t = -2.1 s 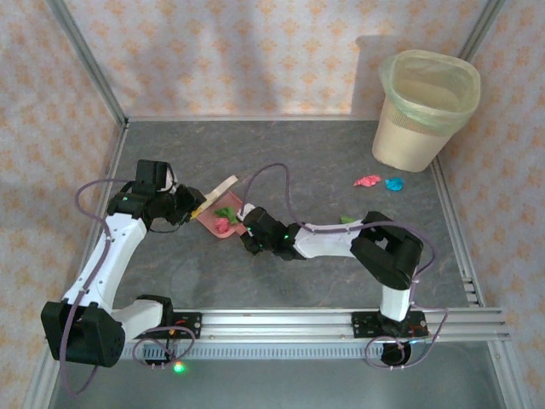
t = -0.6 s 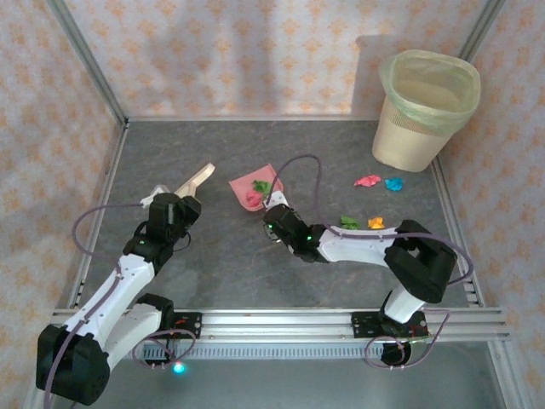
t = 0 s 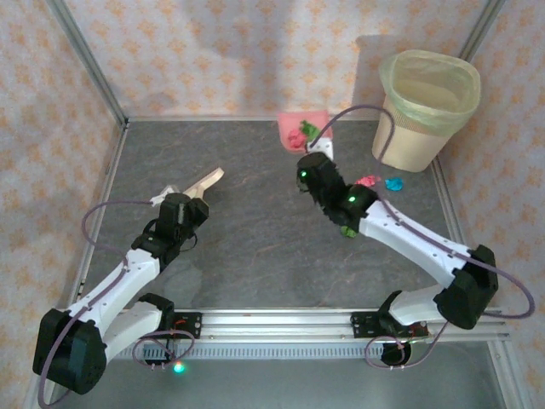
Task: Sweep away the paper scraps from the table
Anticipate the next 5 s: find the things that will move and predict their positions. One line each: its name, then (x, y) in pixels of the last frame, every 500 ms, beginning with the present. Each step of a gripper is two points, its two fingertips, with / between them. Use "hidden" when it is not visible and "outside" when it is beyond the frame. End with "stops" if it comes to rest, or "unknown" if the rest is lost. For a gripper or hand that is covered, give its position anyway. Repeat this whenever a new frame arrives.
beige hand brush: (202, 185) (201, 183) (201, 184) (201, 184) (201, 184) (201, 184) (201, 184) (202, 184) (205, 186) (208, 187) (278, 177)
pink dustpan: (304, 132) (406, 65) (435, 63) (432, 67) (429, 72) (427, 74) (427, 70) (408, 77) (390, 153) (372, 228) (393, 189)
pink paper scrap: (295, 138) (400, 73) (439, 72) hidden hidden hidden hidden hidden hidden hidden hidden
green paper scrap: (309, 130) (421, 71) (451, 72) hidden hidden hidden hidden hidden hidden hidden hidden
robot's left gripper: (197, 208)/(201, 204) (196, 207)/(201, 203) (196, 208)/(200, 204) (196, 208)/(200, 204) (196, 208)/(200, 204) (196, 207)/(200, 203) (196, 208)/(200, 204) (197, 207)/(201, 203) (198, 207)/(203, 203) (201, 210)/(206, 206) (250, 198)/(255, 197)
robot's right gripper: (309, 165)/(315, 165) (395, 103)/(400, 106) (429, 90)/(432, 94) (422, 70)/(424, 75) (421, 82)/(422, 88) (429, 85)/(430, 91) (437, 92)/(440, 97) (418, 96)/(422, 101) (392, 152)/(397, 156) (384, 253)/(388, 257) (386, 230)/(389, 233)

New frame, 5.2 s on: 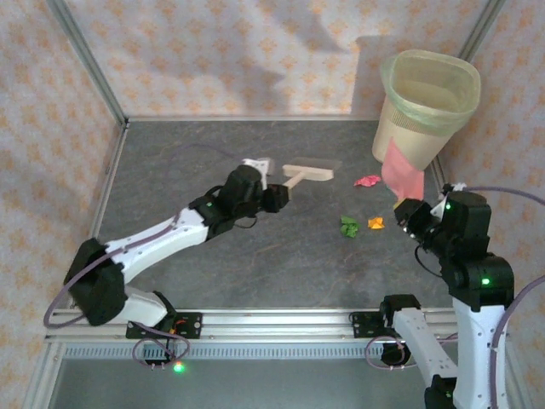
beige hand brush: (307, 173) (371, 186) (405, 198) (390, 198) (374, 199) (365, 199) (387, 195) (381, 194) (354, 193) (321, 189) (356, 204)
pink dustpan: (402, 173) (441, 164) (465, 176) (456, 179) (446, 182) (439, 184) (439, 184) (425, 187) (405, 192) (393, 195) (414, 182)
long pink paper scrap: (367, 181) hidden hidden hidden hidden (367, 181) hidden hidden hidden hidden (293, 177)
blue paper scrap: hidden (393, 183) hidden hidden hidden (396, 187) hidden hidden hidden (305, 190) hidden
orange paper scrap: (376, 223) (376, 223) (376, 223) (372, 223) (368, 222) stops
robot's left gripper: (281, 191)/(287, 191) (345, 192)/(350, 194) (377, 199)/(382, 203) (371, 210)/(376, 214) (346, 210)/(351, 215) (341, 199)/(346, 202) (378, 184)/(383, 187) (368, 198)/(373, 201) (330, 196)/(335, 199) (290, 191)/(296, 194) (332, 211)/(338, 215)
robot's right gripper: (400, 205)/(404, 209) (427, 197)/(432, 201) (443, 208)/(448, 213) (437, 213)/(441, 217) (426, 216)/(431, 220) (424, 216)/(428, 220) (424, 216)/(428, 220) (422, 216)/(427, 220) (398, 221)/(402, 224) (387, 223)/(391, 226) (409, 209)/(413, 213)

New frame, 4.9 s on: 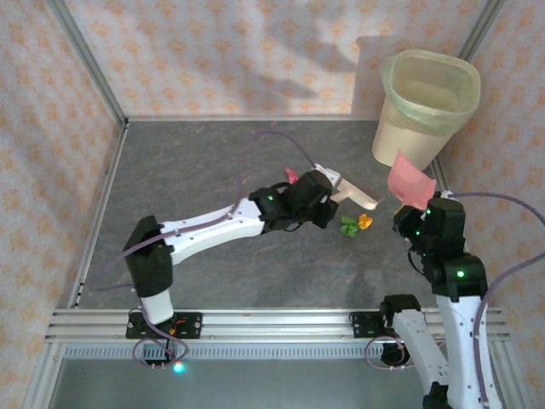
beige hand brush: (353, 193) (346, 222) (282, 208) (219, 190) (217, 176) (229, 186) (240, 204) (248, 219) (247, 216) (238, 206) (228, 195)
pink dustpan: (410, 182) (412, 184) (385, 192) (343, 203) (285, 215) (262, 227) (255, 231) (256, 227) (267, 216) (295, 193) (323, 169)
blue paper scrap: hidden (307, 187) (299, 186) (285, 185) stops
green paper scrap: (349, 226) (336, 229) (309, 233) (298, 233) hidden hidden (298, 233) stops
orange paper scrap: (364, 222) hidden hidden (235, 199) (235, 199) hidden hidden (244, 225) (258, 222) (290, 201) (321, 179)
robot's left gripper: (326, 202)/(332, 205) (335, 233)/(340, 237) (267, 218)/(273, 221) (207, 210)/(214, 210) (205, 200)/(212, 198) (222, 200)/(228, 200) (226, 211)/(233, 210) (229, 232)/(235, 231) (222, 229)/(228, 227) (207, 218)/(213, 216) (201, 220)/(206, 218)
robot's right gripper: (403, 212)/(407, 215) (407, 215)/(411, 218) (385, 218)/(389, 221) (351, 225)/(356, 227) (306, 235)/(311, 234) (277, 252)/(281, 249) (272, 253)/(276, 251) (269, 250)/(273, 248) (271, 250)/(276, 247) (284, 240)/(288, 238) (318, 212)/(324, 211)

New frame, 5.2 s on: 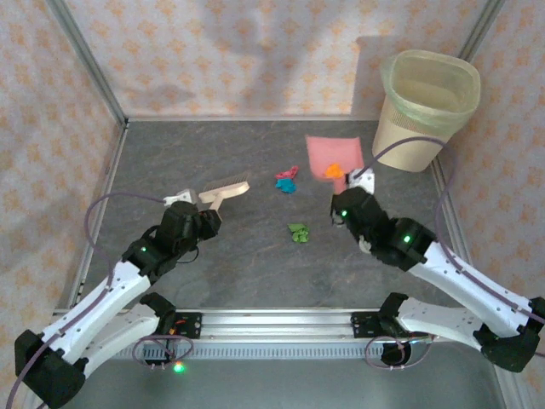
beige hand brush: (224, 191) (236, 192) (237, 190) (238, 189) (234, 184) (217, 177) (254, 191) (293, 229) (290, 237) (265, 214) (246, 202)
pink dustpan: (335, 159) (393, 85) (425, 64) (427, 56) (368, 62) (311, 149) (335, 187) (370, 189) (359, 200) (318, 223) (289, 234)
robot's left gripper: (210, 217)/(215, 215) (223, 220)/(229, 219) (222, 217)/(227, 216) (223, 217)/(228, 216) (221, 216)/(227, 214) (203, 212)/(209, 211) (223, 218)/(228, 218) (279, 244)/(284, 247) (266, 251)/(272, 254) (233, 222)/(240, 221) (224, 197)/(231, 195)
robot's right gripper: (339, 196)/(345, 196) (389, 113)/(393, 117) (422, 83)/(423, 88) (422, 67)/(420, 73) (388, 63)/(389, 69) (322, 178)/(327, 179) (339, 222)/(344, 223) (375, 221)/(381, 223) (374, 226)/(379, 227) (333, 247)/(338, 246) (301, 261)/(305, 259)

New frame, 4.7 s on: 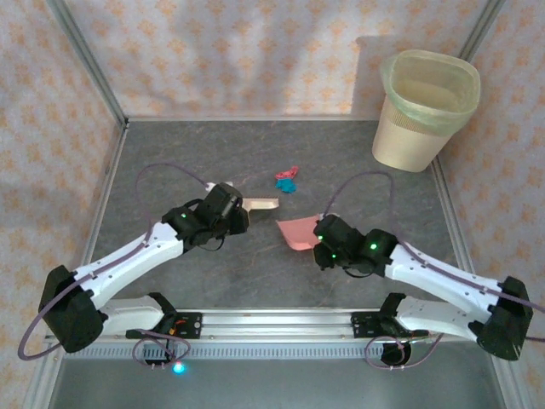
beige hand brush: (255, 204) (240, 201) (226, 197) (246, 210) (256, 217) (236, 199) (236, 177) (281, 172) (296, 176) (290, 179) (285, 181)
pink dustpan: (301, 233) (281, 235) (261, 237) (266, 230) (274, 227) (289, 222) (308, 217) stops
long pink paper scrap: (287, 173) (287, 173) (287, 173) (287, 173) (287, 173) (287, 173) (287, 173) (287, 172) (285, 177) (279, 191) (272, 206)
blue paper scrap: (285, 185) (285, 185) (285, 185) (285, 185) (285, 185) (285, 185) (285, 185) (287, 186) (291, 191) (295, 201) (300, 210)
green paper scrap: hidden hidden (233, 204) (251, 217) (263, 227) (278, 221) (297, 212) (301, 212) (301, 214) (302, 218) (304, 222)
robot's left gripper: (237, 219)/(243, 218) (212, 198)/(219, 195) (209, 208)/(215, 206) (225, 218)/(231, 216) (233, 230)/(239, 228) (208, 213)/(214, 211) (209, 195)/(215, 192) (270, 184)/(277, 183) (284, 188)/(290, 187) (294, 208)/(300, 208) (273, 207)/(279, 207)
robot's right gripper: (320, 253)/(325, 252) (293, 262)/(297, 259) (281, 261)/(285, 258) (283, 256)/(287, 253) (292, 253)/(296, 250) (299, 249)/(303, 247) (318, 242)/(323, 240) stops

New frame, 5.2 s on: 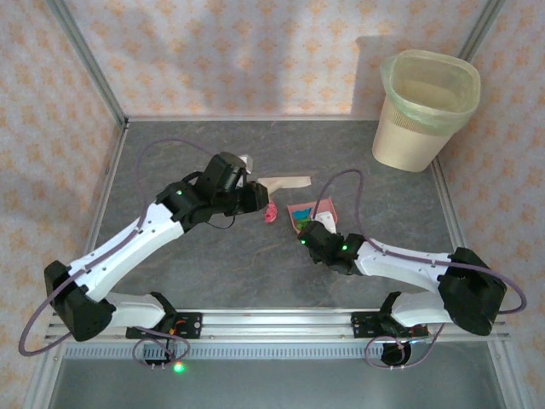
beige hand brush: (283, 182) (260, 181) (239, 189) (224, 179) stops
pink dustpan: (313, 216) (313, 213) (317, 190) (338, 132) (383, 85) (416, 53) (418, 67) (413, 61) (402, 57) (364, 99) (321, 181)
blue paper scrap: (301, 214) (303, 210) (308, 184) (324, 133) hidden (429, 101) hidden hidden hidden hidden hidden
green paper scrap: (304, 223) (305, 220) (310, 196) (318, 144) hidden hidden hidden hidden hidden hidden hidden
robot's left gripper: (260, 198)/(266, 197) (240, 196)/(246, 194) (226, 211)/(232, 209) (213, 207)/(219, 205) stops
robot's right gripper: (321, 243)/(326, 242) (321, 240)/(326, 239) (323, 224)/(328, 224) (340, 160)/(345, 160) (392, 95)/(396, 98) (416, 75)/(418, 80) (418, 79)/(419, 85) (420, 82)/(421, 88) (392, 89)/(396, 93) (371, 115)/(376, 118) (355, 223)/(361, 224)

